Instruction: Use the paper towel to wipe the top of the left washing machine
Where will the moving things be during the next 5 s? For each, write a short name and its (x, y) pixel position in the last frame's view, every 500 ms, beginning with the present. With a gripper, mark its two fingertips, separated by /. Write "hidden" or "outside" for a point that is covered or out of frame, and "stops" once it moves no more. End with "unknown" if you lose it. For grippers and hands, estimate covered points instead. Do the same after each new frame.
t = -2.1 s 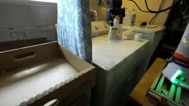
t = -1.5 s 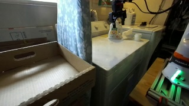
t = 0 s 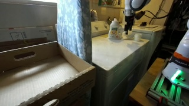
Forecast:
white paper towel: (128, 34) (128, 34) (128, 35) (128, 35) (127, 35) (127, 34) (127, 33) (124, 36) (123, 38) stops
gripper: (130, 31)/(127, 34) (131, 31)/(128, 35) (129, 33)/(126, 37) (127, 37)/(125, 40) (125, 39)/(124, 39) (125, 37)/(124, 37) (125, 35)/(125, 35) (125, 35)/(124, 36) (127, 35)/(122, 35) (128, 31)/(122, 31) (124, 29)/(119, 30)

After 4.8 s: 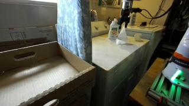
white paper towel: (123, 37) (122, 38) (121, 39) (121, 40) (121, 39) (121, 39) (121, 39) (120, 41) (118, 42) (118, 43) (116, 43)
gripper: (125, 28)/(120, 29) (123, 32)/(119, 33) (121, 36)/(120, 37) (126, 37)/(125, 37) (130, 30)/(127, 33) (128, 24)/(124, 27) (121, 30)/(118, 31) (123, 36)/(121, 39) (124, 40)/(123, 42) (124, 41)/(123, 44) (123, 42)/(121, 44)

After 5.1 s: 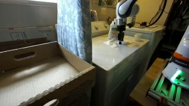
white paper towel: (115, 43) (116, 41) (119, 40) (123, 39) (118, 35) (116, 35) (118, 39) (120, 41) (121, 41) (117, 40) (112, 40)
gripper: (122, 42)/(120, 44) (120, 43)/(119, 44) (119, 42)/(119, 42) (125, 38)/(125, 38) (119, 35)/(119, 35) (112, 34)/(112, 34) (117, 41)/(117, 41) (122, 43)/(122, 43) (124, 41)/(124, 42) (117, 41)/(117, 41) (114, 42)/(114, 42)

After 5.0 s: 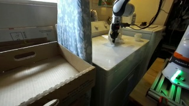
white paper towel: (112, 40) (120, 41) (117, 40) (119, 41) (122, 40) (118, 40) (112, 40) (114, 40) (117, 40) (116, 40) (114, 40)
gripper: (114, 42)/(114, 42) (123, 41)/(123, 41) (119, 43)/(119, 43) (122, 42)/(122, 42) (125, 41)/(125, 41) (117, 41)/(117, 41) (112, 42)/(112, 42) (121, 42)/(121, 42) (122, 41)/(122, 41) (118, 43)/(118, 43) (116, 41)/(116, 41)

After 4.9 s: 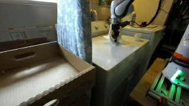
white paper towel: (113, 40) (116, 40) (116, 40) (113, 41) (120, 41) (127, 41) (126, 40) (122, 39) (118, 39) (115, 39) (112, 40)
gripper: (116, 42)/(116, 42) (119, 41)/(119, 41) (119, 42)/(119, 42) (115, 44)/(115, 44) (119, 44)/(119, 44) (129, 42)/(129, 42) (124, 41)/(124, 41) (117, 41)/(117, 41) (117, 41)/(116, 42) (117, 31)/(114, 33) (118, 27)/(115, 29)

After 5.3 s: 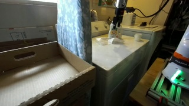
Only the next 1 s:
gripper: (118, 27)/(115, 29) (118, 27)/(115, 29) (117, 21)/(113, 22)

